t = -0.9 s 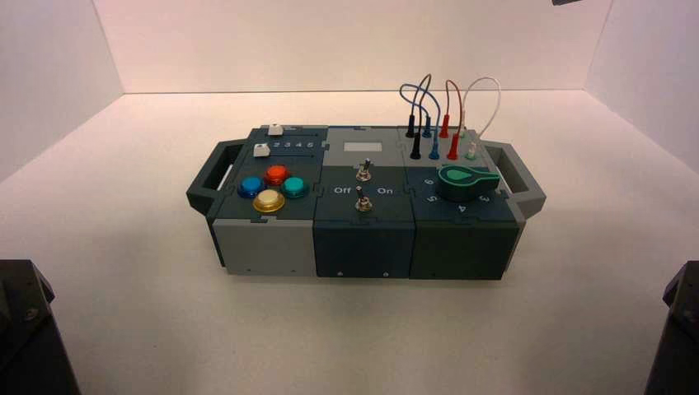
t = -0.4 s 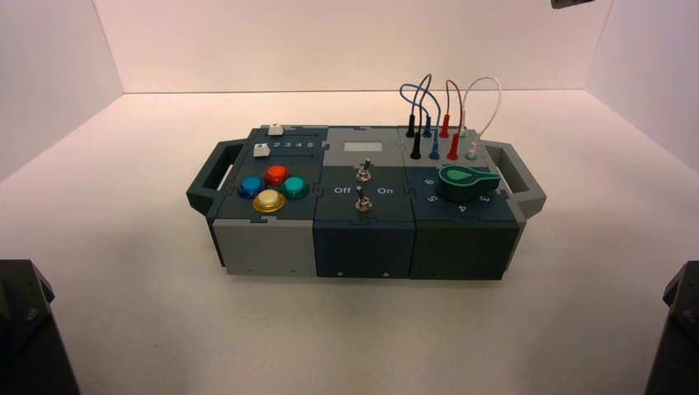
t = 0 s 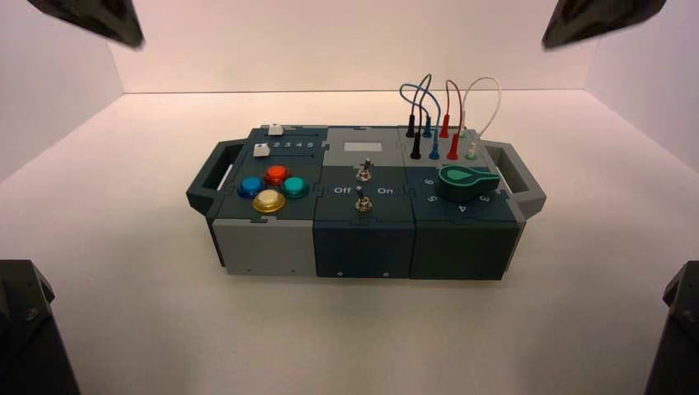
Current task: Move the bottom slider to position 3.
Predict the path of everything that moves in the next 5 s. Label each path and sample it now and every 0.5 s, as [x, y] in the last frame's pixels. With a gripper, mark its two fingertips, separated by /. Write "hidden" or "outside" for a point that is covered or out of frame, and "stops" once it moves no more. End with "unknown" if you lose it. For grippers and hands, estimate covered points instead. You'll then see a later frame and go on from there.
white slider knob: [261, 151] [261, 151] [261, 151] [261, 151] [261, 151] [261, 151] [261, 151] [263, 150] [267, 150] [272, 150] [277, 150]
robot's left gripper: [113, 23]/[114, 23] [134, 63]/[134, 63] [145, 95]/[145, 95] [170, 115]/[170, 115] [204, 127]/[204, 127] [237, 132]/[237, 132] [243, 137]/[243, 137] [245, 143]/[245, 143] [251, 145]/[251, 145] [260, 145]/[261, 145] [269, 148]/[269, 148]
robot's right gripper: [572, 28]/[572, 28] [503, 72]/[503, 72] [468, 75]/[468, 75] [424, 100]/[424, 100] [405, 106]/[405, 106] stops

